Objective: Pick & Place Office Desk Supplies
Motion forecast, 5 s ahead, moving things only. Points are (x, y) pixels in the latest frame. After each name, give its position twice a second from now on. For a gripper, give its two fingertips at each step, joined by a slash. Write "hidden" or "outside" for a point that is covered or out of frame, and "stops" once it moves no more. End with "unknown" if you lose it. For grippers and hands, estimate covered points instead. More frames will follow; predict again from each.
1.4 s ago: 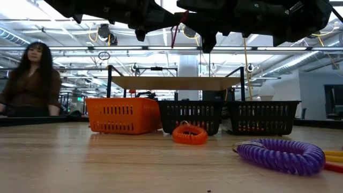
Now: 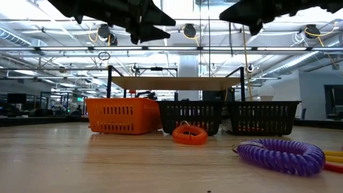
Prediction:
red rubber band: (236, 35) (240, 46) (245, 56) (249, 67) (253, 76) (251, 116) (250, 128) stops
robot's left gripper: (171, 35)/(175, 23) (169, 32)/(174, 20) (170, 29)/(174, 16) (170, 29)/(174, 15) (172, 24)/(174, 8) (172, 24)/(174, 8) (170, 30)/(171, 14) (140, 8)/outside (157, 58)/(160, 44) (176, 107)/(190, 89) (181, 129)/(196, 112)
robot's right gripper: (226, 15)/(226, 15) (233, 24)/(233, 24) (238, 30)/(238, 30) (244, 30)/(240, 37) (251, 46)/(246, 54) (252, 61)/(250, 66) (264, 45)/(256, 55) outside/(255, 11) outside/(251, 9) outside outside

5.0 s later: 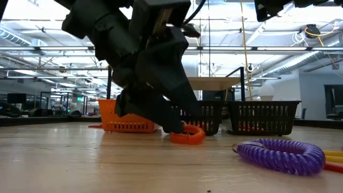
orange coil keychain: (188, 134) (188, 134) (188, 134) (188, 134) (188, 134) (190, 134) (193, 135) (194, 135) (197, 135) (216, 89) (235, 42)
robot's left gripper: (181, 129)/(196, 112) (178, 101)/(187, 80) (144, 85)/(142, 82) (131, 107)/(128, 108) (149, 126)/(151, 128) (167, 144)/(173, 154) (168, 139)/(181, 147) (172, 136)/(186, 141) (189, 133)/(205, 135) (194, 153)/(207, 153) (232, 105)/(233, 104)

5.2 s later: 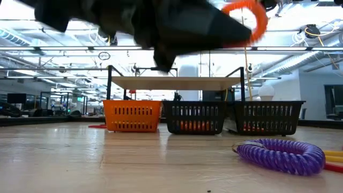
orange coil keychain: (243, 24) (225, 36) (207, 49) (192, 73) (193, 125) stops
robot's left gripper: (245, 36)/(246, 34) (199, 30)/(199, 30) (193, 63)/(194, 64) (193, 67)/(193, 67) (192, 69)/(193, 69) (151, 61)/(149, 60) (93, 50)/(89, 41) (82, 81)/(76, 76) (81, 103)/(82, 102) (80, 111)/(82, 112) (87, 117)/(90, 118)
robot's right gripper: outside outside outside outside outside outside outside outside (230, 25)/(228, 29) (221, 44)/(220, 46) (219, 41)/(218, 43)

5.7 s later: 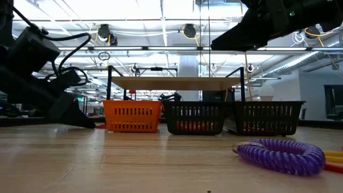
red rubber band: (103, 127) hidden hidden (100, 125) (103, 108) (123, 54) (157, 30) (180, 25) (187, 21) (190, 23) (192, 33)
robot's left gripper: (90, 128)/(93, 130) (97, 135)/(101, 138) (98, 141)/(98, 141) (93, 134)/(93, 134) (92, 105)/(92, 105) (119, 16)/(119, 16) (148, 2)/(148, 2) outside outside stops
robot's right gripper: (219, 40)/(218, 43) (219, 40)/(218, 43) (219, 41)/(218, 43) (218, 38)/(217, 41) (217, 26)/(216, 29) (217, 25)/(216, 29) (215, 17)/(214, 23) (204, 28)/(204, 33) (201, 28)/(201, 34) (201, 30)/(201, 32) (202, 32)/(202, 32)

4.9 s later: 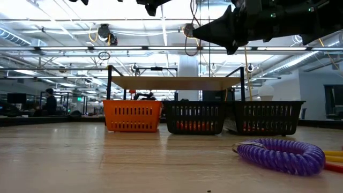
red rubber band: (192, 25) (202, 49) (227, 52) (242, 66) (249, 89) (255, 113) (259, 127) stops
robot's left gripper: outside outside (182, 9)/(184, 0) (178, 10)/outside (178, 10)/outside outside outside outside (224, 85)/(234, 65) (227, 121)/(231, 118) (234, 126)/(241, 124)
robot's right gripper: (202, 33)/(202, 33) (210, 20)/(210, 20) (232, 25)/(232, 25) (237, 26)/(237, 27) (239, 27)/(238, 33) (242, 20)/(239, 26) outside/(268, 1) outside outside/(285, 8) (286, 5)/(278, 12) (286, 5)/(278, 13)

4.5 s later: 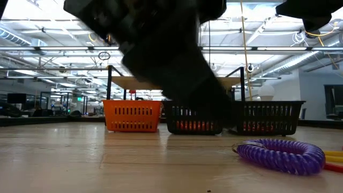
purple coil keychain: (280, 156) (280, 156) (284, 156) (288, 157) (291, 144) (236, 50) (193, 27) (191, 53) (193, 122) stops
robot's left gripper: (227, 121)/(231, 118) (234, 126)/(241, 124) (241, 119)/(248, 116) (248, 149)/(260, 156) (257, 150)/(258, 150) (233, 25)/(233, 24) (185, 28)/(185, 28) (183, 52)/(184, 51) (183, 49)/(183, 47) outside (170, 9)/(168, 7)
robot's right gripper: (286, 5)/(278, 12) (286, 5)/(278, 13) (286, 5)/(278, 13) (286, 5)/(278, 13) (286, 5)/(278, 13) (286, 6)/(278, 13) (286, 6)/(278, 13) (286, 6)/(279, 14) (287, 7)/(279, 14) outside/(321, 27) outside

